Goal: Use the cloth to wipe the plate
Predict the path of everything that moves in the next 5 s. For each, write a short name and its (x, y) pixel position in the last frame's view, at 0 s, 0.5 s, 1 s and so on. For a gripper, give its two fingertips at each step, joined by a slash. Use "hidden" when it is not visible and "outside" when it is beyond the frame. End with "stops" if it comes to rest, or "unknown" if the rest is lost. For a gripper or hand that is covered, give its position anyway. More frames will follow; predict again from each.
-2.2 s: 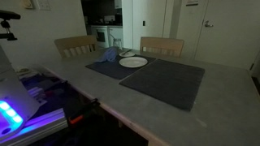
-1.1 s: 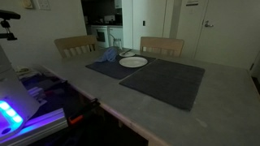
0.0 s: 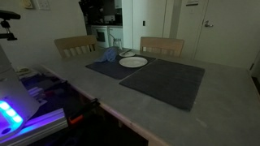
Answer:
black robot gripper: (89, 22)/(102, 17) (90, 23)/(103, 18) (95, 33)/(107, 29) (97, 43)/(108, 40) (98, 42)/(110, 39) stops

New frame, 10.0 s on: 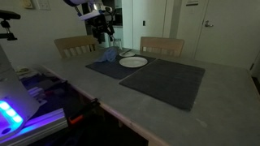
black robot gripper: (100, 44)/(112, 41) (107, 50)/(117, 50) (108, 52)/(119, 53) (108, 51)/(117, 52) (106, 50)/(115, 52) (105, 52)/(114, 54) outside outside outside outside outside

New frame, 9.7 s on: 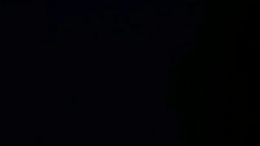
blue cloth: hidden hidden hidden hidden hidden (127, 62) (131, 62) (134, 61) (132, 60) (125, 57) (115, 53)
black robot gripper: outside outside outside outside outside (130, 62)/(131, 62) (133, 61)/(134, 62) (136, 59)/(137, 60) (134, 58)/(135, 59) (128, 55)/(129, 56) (119, 50)/(120, 51)

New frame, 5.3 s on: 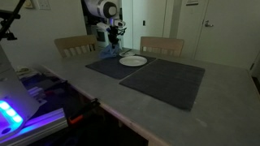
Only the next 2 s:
blue cloth: (110, 52) (108, 55) (106, 56) (103, 56) (102, 56)
black robot gripper: (113, 48)/(114, 49) (110, 53)/(111, 54) (108, 55)/(108, 56) (105, 54)/(107, 56) (104, 53)/(108, 57)

